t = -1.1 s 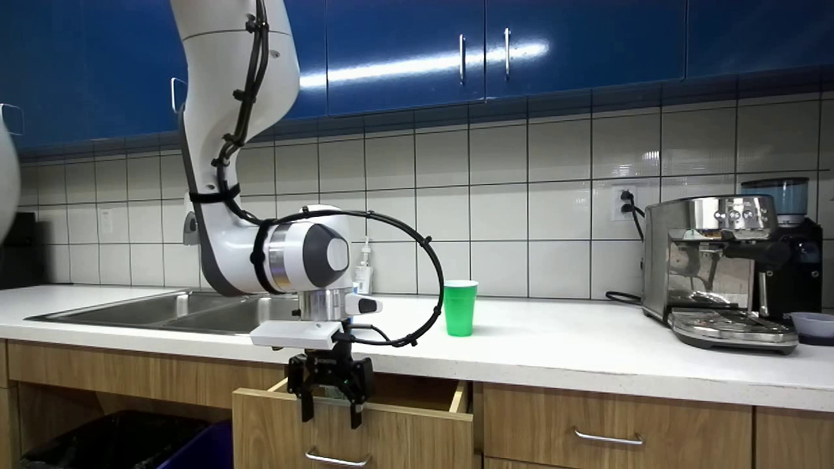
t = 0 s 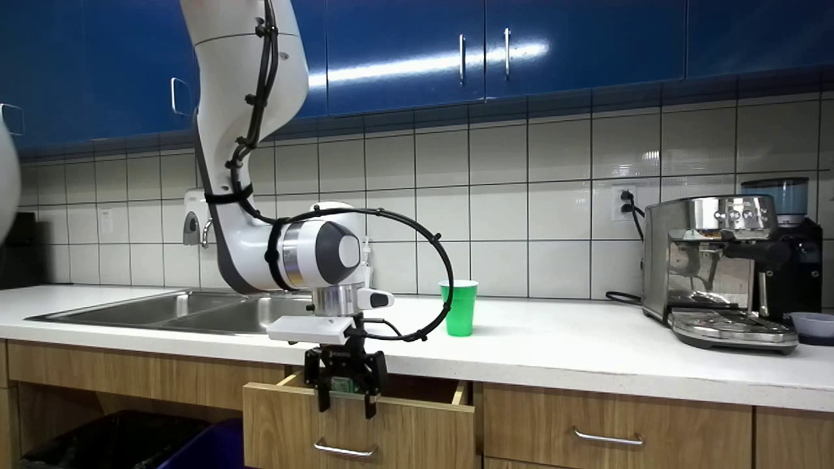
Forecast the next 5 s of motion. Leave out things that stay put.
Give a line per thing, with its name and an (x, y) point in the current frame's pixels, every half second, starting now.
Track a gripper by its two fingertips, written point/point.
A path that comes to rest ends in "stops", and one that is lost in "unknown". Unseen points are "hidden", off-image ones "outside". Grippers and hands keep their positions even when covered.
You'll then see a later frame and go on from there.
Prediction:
gripper: (370, 416)/(325, 411) (374, 411)/(330, 406) (378, 406)/(335, 402) (378, 406)/(335, 402) (378, 407)/(335, 402) (379, 406)/(336, 402) (382, 402)/(338, 400) (386, 397)/(341, 396) (390, 390)/(346, 390) (384, 389)/(340, 389) (380, 377)/(336, 376)

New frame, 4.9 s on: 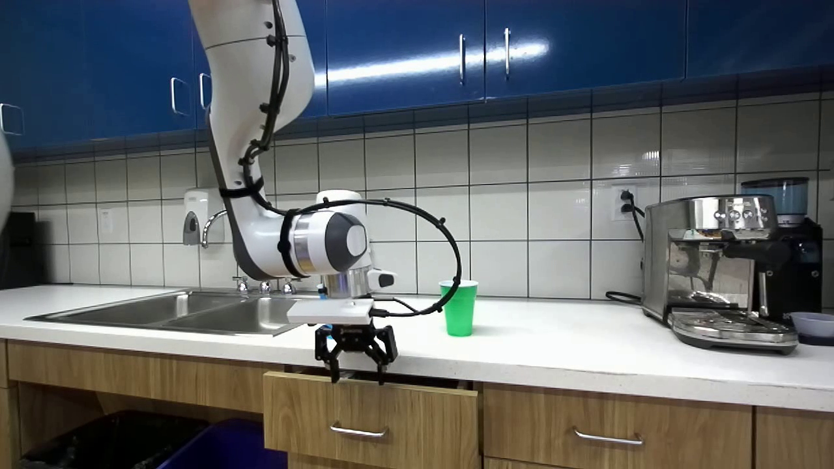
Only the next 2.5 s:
gripper: (381, 382)/(337, 382) (376, 357)/(331, 357) (377, 336)/(332, 335) (376, 326)/(331, 324) stops

